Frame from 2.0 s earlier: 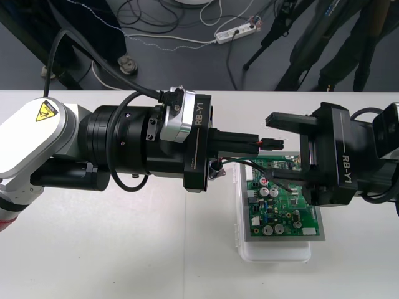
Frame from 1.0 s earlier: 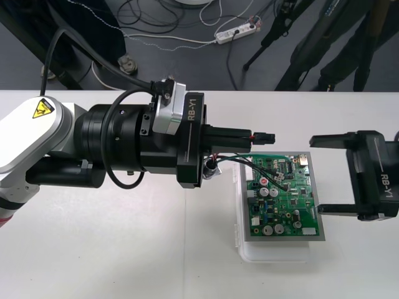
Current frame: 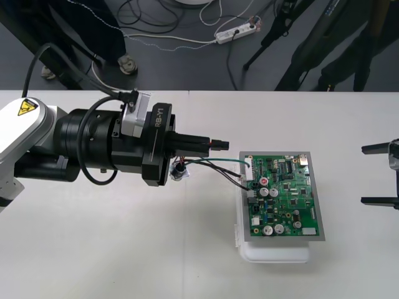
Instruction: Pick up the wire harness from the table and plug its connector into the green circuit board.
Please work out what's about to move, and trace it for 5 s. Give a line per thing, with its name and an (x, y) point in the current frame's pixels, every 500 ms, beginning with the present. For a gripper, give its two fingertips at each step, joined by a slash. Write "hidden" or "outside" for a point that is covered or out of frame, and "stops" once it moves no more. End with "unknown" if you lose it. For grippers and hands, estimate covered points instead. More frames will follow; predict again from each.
wire harness with black connector: (206, 164) (200, 175) (194, 187) (190, 197) (198, 203) (205, 206) (213, 207) (215, 206) (216, 206) stops
robot's left gripper: (206, 154)/(206, 152) (191, 167)/(192, 166) (187, 181)/(187, 179) (187, 192)/(187, 191) (196, 201)/(196, 199) (201, 204)/(201, 202) (212, 203)/(212, 202) (219, 206)/(219, 205) (225, 207)/(225, 206) (227, 206)/(227, 205) (230, 209)/(230, 207)
robot's right gripper: (361, 195)/(361, 151) (377, 195)/(377, 153) (374, 200)/(370, 158) (368, 207)/(362, 165) (360, 216)/(351, 175) (351, 223)/(342, 183) (342, 220)/(332, 181) (329, 216)/(322, 177) (318, 217)/(311, 178) stops

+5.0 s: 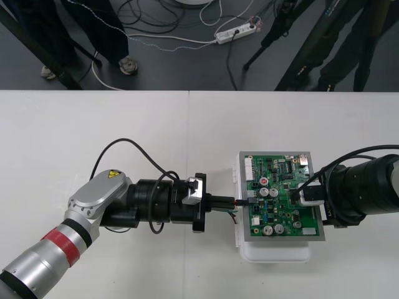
robot's left gripper: (230, 209)/(230, 207) (231, 207)/(230, 206) (230, 205)/(230, 204) (231, 208)/(231, 206) (232, 208)/(232, 207) (233, 206)/(233, 204) (234, 207)/(234, 205) (237, 206)/(237, 204) (237, 208)/(236, 201) (232, 217)/(230, 181) (213, 210)/(212, 174)
robot's right gripper: (317, 217)/(310, 178) (318, 217)/(310, 178) (318, 217)/(310, 178) (318, 216)/(311, 178) (318, 216)/(311, 178) (319, 216)/(311, 177) (319, 216)/(312, 177) (319, 216)/(312, 177) (319, 216)/(312, 177) (319, 214)/(311, 176) (330, 207)/(323, 168)

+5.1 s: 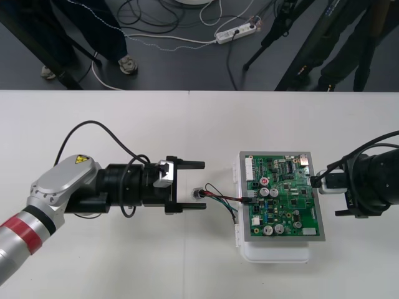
robot's left gripper: (202, 207)/(202, 172) (161, 202)/(166, 167) (129, 186)/(137, 149) (116, 184)/(125, 142) (99, 187)/(109, 144) (87, 187)/(98, 144) stops
robot's right gripper: (336, 208)/(329, 168) (357, 204)/(345, 161) (357, 202)/(343, 154) (365, 200)/(347, 148) (366, 201)/(347, 147) (366, 201)/(348, 150) (358, 190)/(347, 139) (359, 196)/(347, 146) (353, 198)/(343, 148) stops

